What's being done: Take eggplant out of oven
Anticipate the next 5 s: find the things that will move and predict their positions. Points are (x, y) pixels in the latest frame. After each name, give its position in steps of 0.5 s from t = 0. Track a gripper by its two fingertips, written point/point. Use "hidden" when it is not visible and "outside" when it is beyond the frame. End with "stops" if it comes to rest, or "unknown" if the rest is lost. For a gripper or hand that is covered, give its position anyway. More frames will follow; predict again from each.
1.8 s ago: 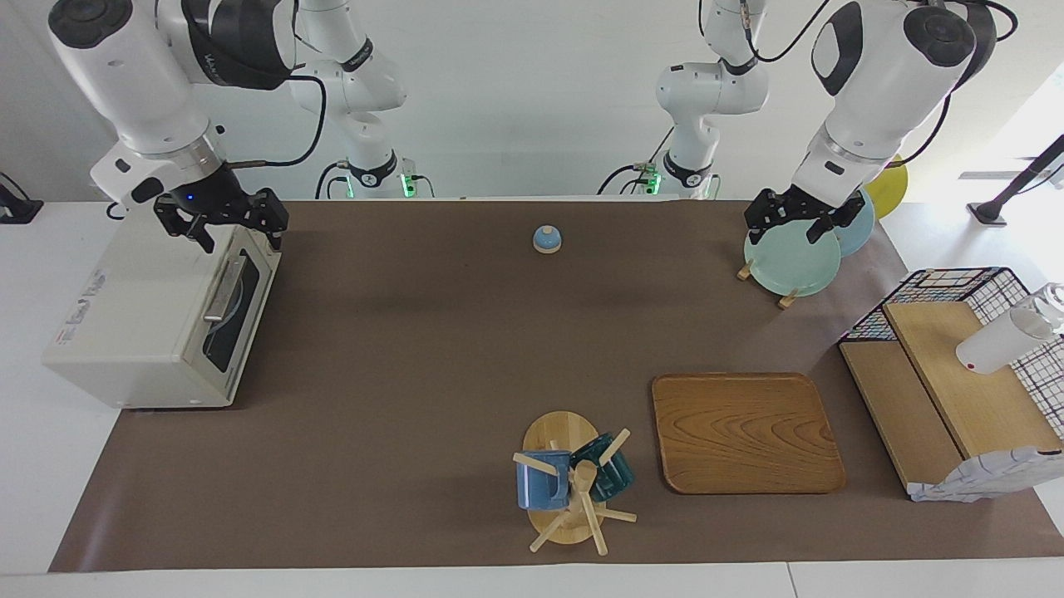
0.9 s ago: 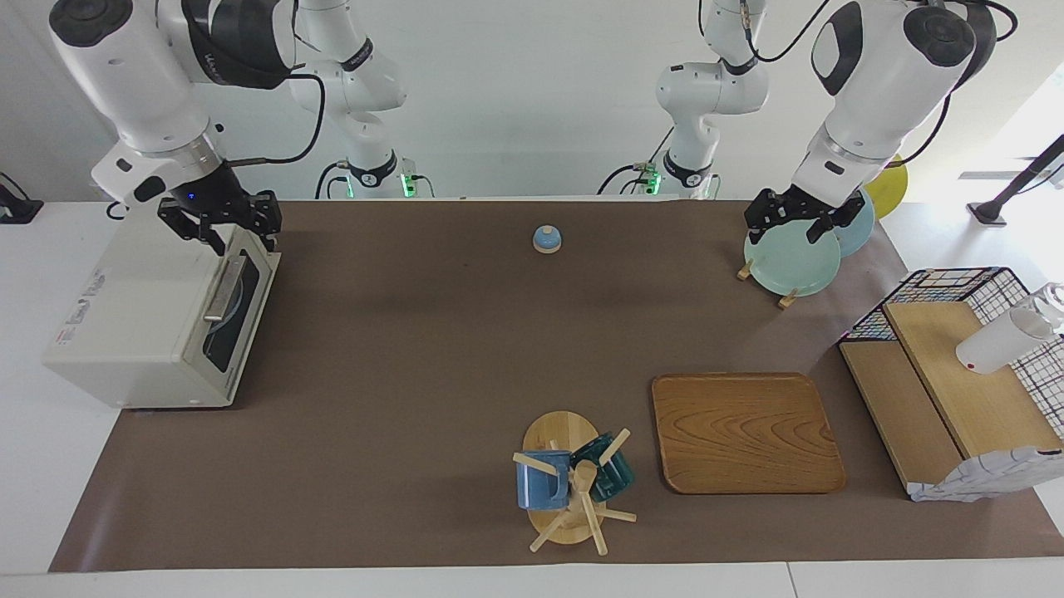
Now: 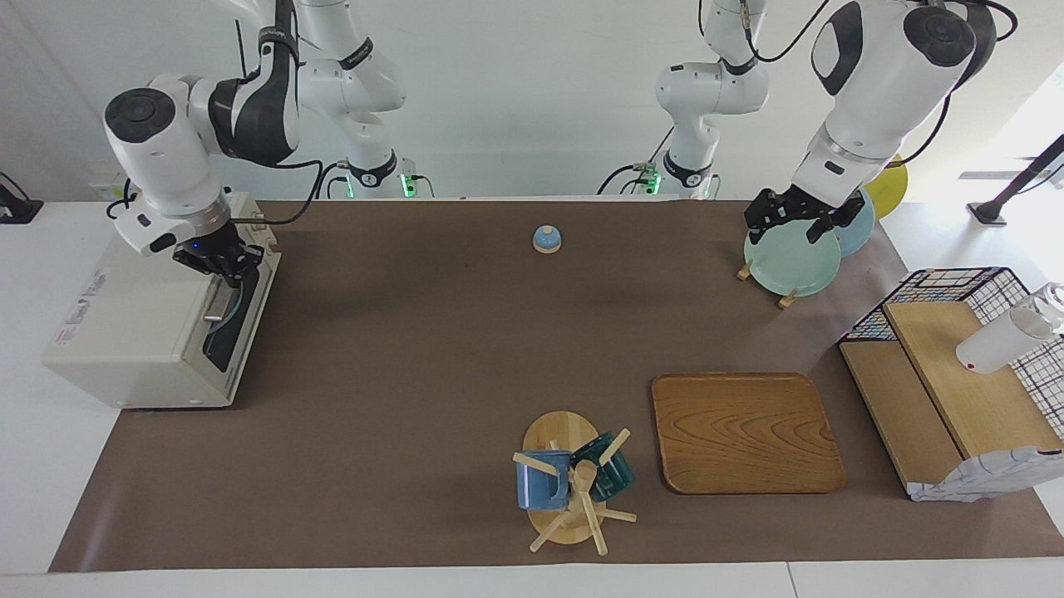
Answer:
oven door: (239, 312) (241, 312) (252, 313) (273, 321) (290, 329) stops
light blue plate: hidden hidden (201, 301) (216, 302) (230, 302) (238, 302) (238, 302) (238, 302) (238, 302) (237, 304) (282, 308)
dark purple eggplant: hidden hidden hidden hidden (247, 303) (256, 304) (256, 304) (256, 304) (256, 304) (256, 304) (284, 309)
robot's right gripper: (227, 283)/(228, 283) (228, 284)/(229, 284) (263, 293)/(264, 293) (323, 330)/(323, 330) (334, 339)/(334, 340) (342, 338)/(342, 338) (318, 311)/(333, 313) (285, 305)/(305, 308) (279, 305)/(296, 308) (287, 308)/(292, 309) (317, 305)/(318, 305)

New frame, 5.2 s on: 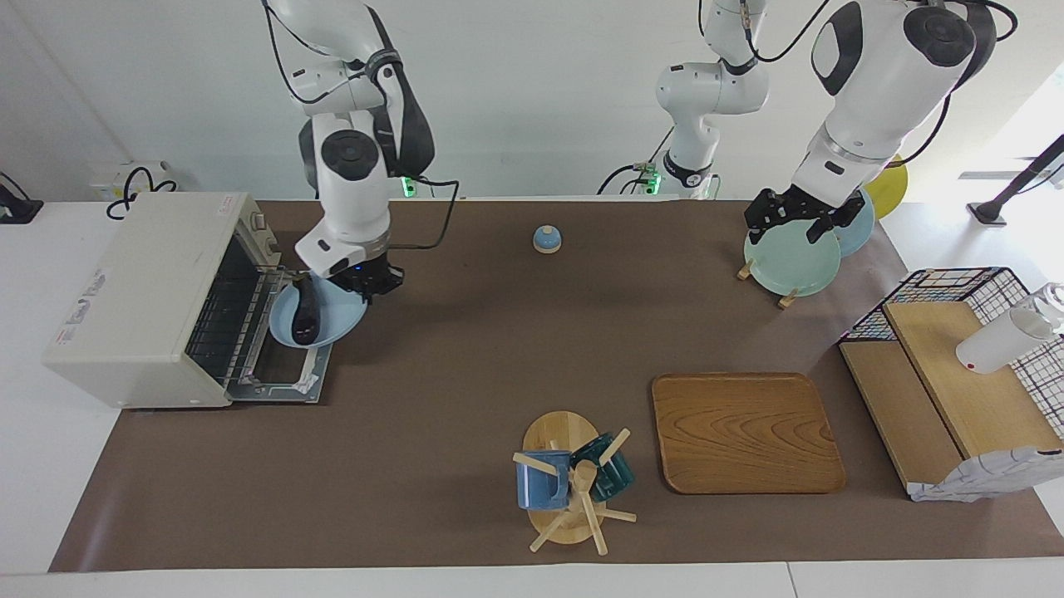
oven door: (291, 334) (291, 334) (291, 334) (291, 334) (291, 334) (291, 334) (291, 334) (291, 334) (290, 333) (283, 325) (263, 315)
light blue plate: (317, 309) (438, 305) (503, 317) (522, 326) stops
dark purple eggplant: (306, 312) (430, 305) (497, 318) (514, 327) (517, 331) stops
robot's left gripper: (757, 240)/(810, 238) (757, 240)/(810, 238) (757, 240)/(810, 238) (757, 240)/(810, 238) (756, 240)/(810, 238) (696, 249)/(748, 245) (570, 282)/(618, 277) (510, 319)/(553, 312) (498, 337)/(539, 329) (501, 338)/(534, 332) (511, 340)/(527, 337)
robot's right gripper: (366, 302)/(367, 302) (485, 297)/(486, 297) (561, 323)/(562, 323) (562, 326)/(575, 328) (473, 324)/(483, 326) (389, 336)/(394, 338) (356, 337)/(361, 338) (339, 338)/(345, 339) (335, 337)/(341, 338) (318, 319)/(325, 320) (257, 291)/(266, 292)

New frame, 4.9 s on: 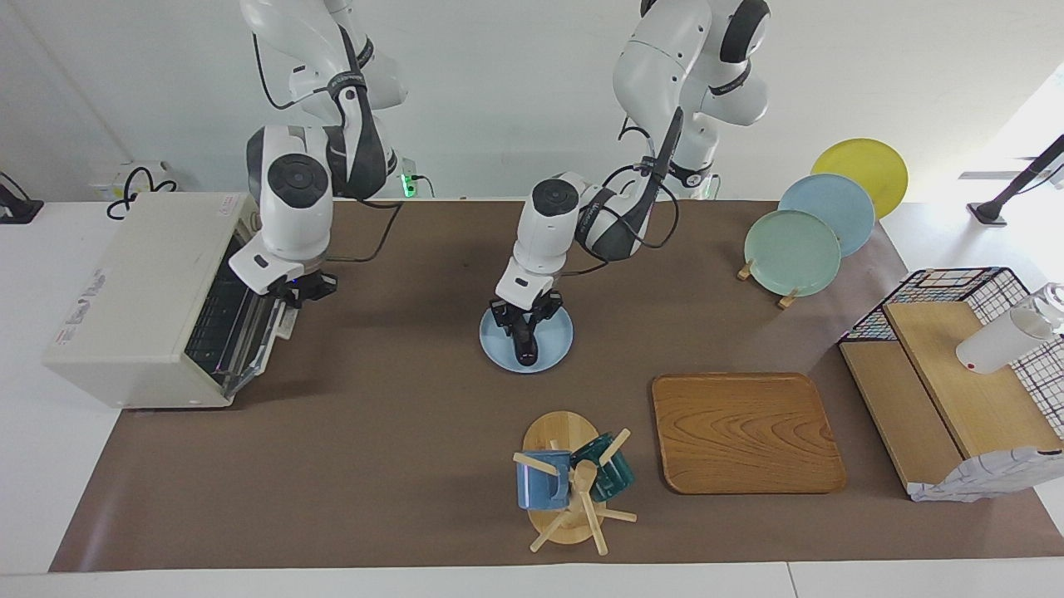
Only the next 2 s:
oven door: (266, 316) (244, 312) stops
dark purple eggplant: (524, 334) (539, 340) (678, 363) (749, 409) (767, 440)
robot's left gripper: (510, 340)/(527, 337) (549, 338)/(567, 335) (709, 371)/(728, 369) (761, 426)/(779, 424) (759, 434)/(778, 433)
robot's right gripper: (263, 293)/(272, 294) (231, 275)/(240, 276) (254, 249)/(271, 250) (239, 242)/(289, 245) (234, 249)/(291, 251)

